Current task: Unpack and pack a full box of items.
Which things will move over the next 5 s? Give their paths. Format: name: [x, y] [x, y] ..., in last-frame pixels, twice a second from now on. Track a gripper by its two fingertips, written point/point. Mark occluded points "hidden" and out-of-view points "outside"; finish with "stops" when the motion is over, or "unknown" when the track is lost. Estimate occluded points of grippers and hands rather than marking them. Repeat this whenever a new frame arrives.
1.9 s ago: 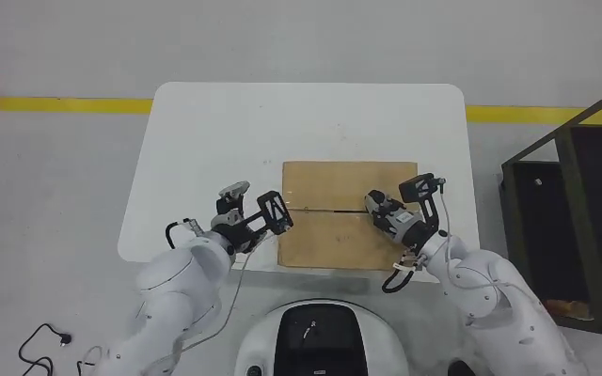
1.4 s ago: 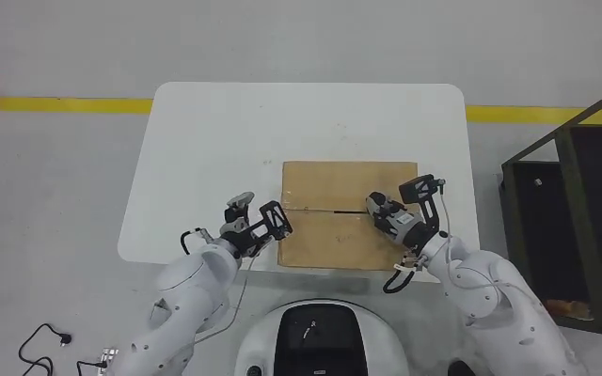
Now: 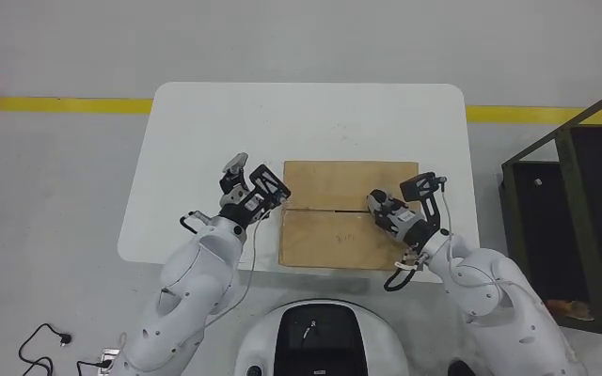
robot's left gripper: [236, 153]/[281, 197] [259, 129]/[308, 180] [305, 115]/[352, 178] [355, 110]/[402, 185] [388, 76]/[434, 160] [289, 116]/[320, 195] [302, 177]/[299, 242] [290, 178]/[290, 227] [291, 184]/[286, 219] [288, 174]/[281, 228] [276, 182]/[274, 197]
robot's right gripper: [365, 197]/[365, 197] [370, 194]/[370, 193] [369, 196]/[369, 196] [372, 196]/[372, 196] [377, 197]/[377, 197] [373, 199]/[374, 199] stops

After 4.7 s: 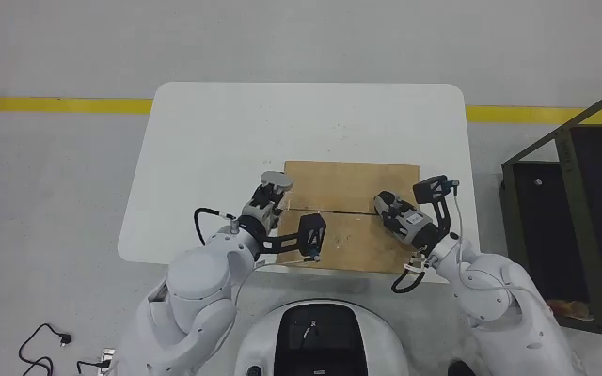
brown cardboard box: [349, 216] [349, 216] [349, 212] [348, 210] [346, 206] [344, 203] [341, 204] [341, 204] [341, 203] [339, 204] [336, 204]
robot's left gripper: [282, 170]/[278, 213] [274, 179]/[272, 201] [281, 186]/[281, 186] [277, 177]/[277, 178] [269, 170]/[270, 171] [270, 165]/[270, 165] [271, 165]/[272, 166] [272, 163]/[272, 164] [268, 159]/[268, 160] stops
robot's right gripper: [372, 199]/[372, 198] [371, 198]/[371, 198] [370, 198]/[371, 198] [367, 199]/[367, 199] [364, 199]/[365, 199] [362, 194]/[363, 194] [345, 199]/[373, 177] [317, 196]/[333, 176] [305, 200]/[318, 183] [303, 201]/[310, 189] [304, 191]/[304, 190]

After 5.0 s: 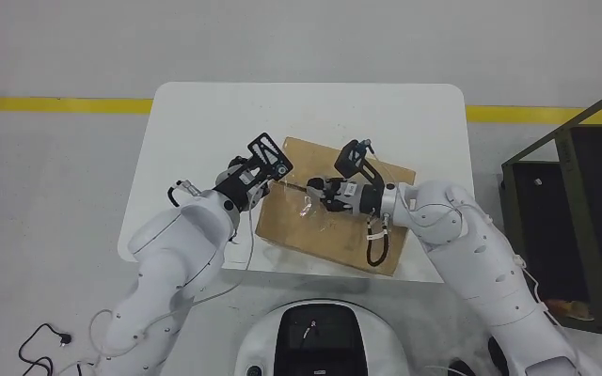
brown cardboard box: [336, 204] [337, 204] [339, 203] [339, 202] [341, 202] [345, 201] stops
robot's left gripper: [268, 159]/[268, 159] [266, 156]/[267, 156] [272, 157]/[273, 158] [271, 155]/[272, 156] [244, 141]/[282, 184] [236, 168]/[283, 222] [244, 177]/[292, 219] [246, 174]/[294, 214] [251, 169]/[299, 210] [254, 170]/[303, 212] [248, 166]/[298, 206]
robot's right gripper: [304, 191]/[304, 190] [304, 199]/[312, 186] [296, 191]/[306, 176] [291, 183]/[292, 182] [294, 177]/[294, 176] [295, 174]/[295, 174] [296, 176]/[296, 176] [297, 177]/[302, 170] [296, 186]/[320, 157] [310, 176]/[324, 158] [309, 180]/[322, 163]

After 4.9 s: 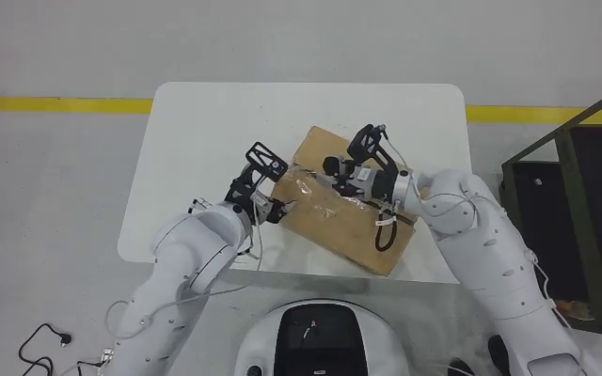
robot's left gripper: [249, 167]/[298, 207] [236, 139]/[281, 191] [264, 140]/[302, 192] [283, 164]/[285, 166] [282, 159]/[283, 159] [266, 128]/[303, 166] [260, 123]/[309, 173] [251, 122]/[302, 173] [240, 131]/[292, 181] [239, 156]/[287, 206] [243, 156]/[290, 207]
robot's right gripper: [313, 180]/[324, 166] [318, 170]/[330, 157] [338, 185]/[351, 172] [345, 194]/[346, 193] [348, 194]/[348, 193] [347, 191]/[351, 188] [337, 210]/[354, 189] [319, 189]/[335, 173] [317, 173]/[317, 173] [323, 182]/[323, 182] [339, 197]/[339, 197]

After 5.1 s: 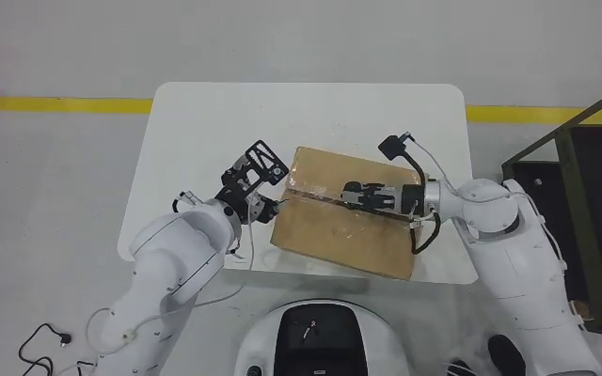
robot's left gripper: [243, 155]/[290, 206] [242, 160]/[289, 211] [245, 158]/[290, 209] [246, 160]/[292, 211] [245, 164]/[291, 216] [245, 165]/[291, 218] [244, 164]/[290, 216] [248, 165]/[293, 218] [244, 163]/[291, 215] stops
robot's right gripper: [339, 197]/[340, 197] [344, 197]/[344, 197] [345, 190]/[355, 181] [369, 186]/[387, 167] [381, 208]/[401, 179] [358, 217]/[371, 195] [359, 208]/[377, 178] [383, 229]/[396, 197] [366, 237]/[378, 205] [354, 231]/[365, 202] [358, 207]/[359, 205]

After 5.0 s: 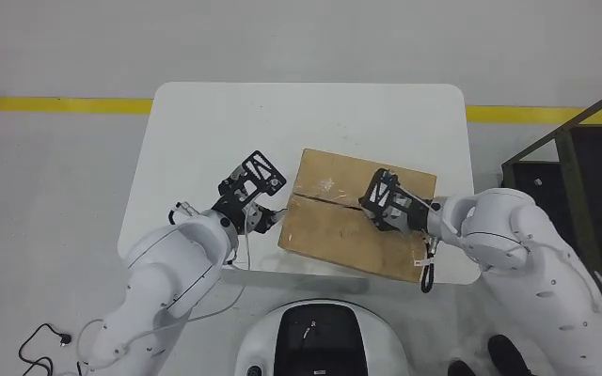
brown cardboard box: [357, 213] [357, 213] [360, 214] [362, 215] [362, 215] [362, 215] [362, 216] [364, 217] [369, 218] [372, 220] [373, 221]
robot's left gripper: [240, 165]/[288, 215] [243, 165]/[289, 216] [256, 172]/[301, 225] [259, 188]/[306, 230] [264, 190]/[308, 230] [263, 194]/[307, 235] [260, 193]/[304, 234] stops
robot's right gripper: [358, 207]/[359, 205] [361, 198]/[361, 198] [356, 183]/[356, 183] [337, 171]/[337, 171] [331, 158]/[331, 158] [306, 152]/[306, 152] [309, 153]/[309, 153] [350, 198]/[350, 198] [376, 209]/[376, 209] [391, 221]/[391, 220] [393, 221]/[393, 221]

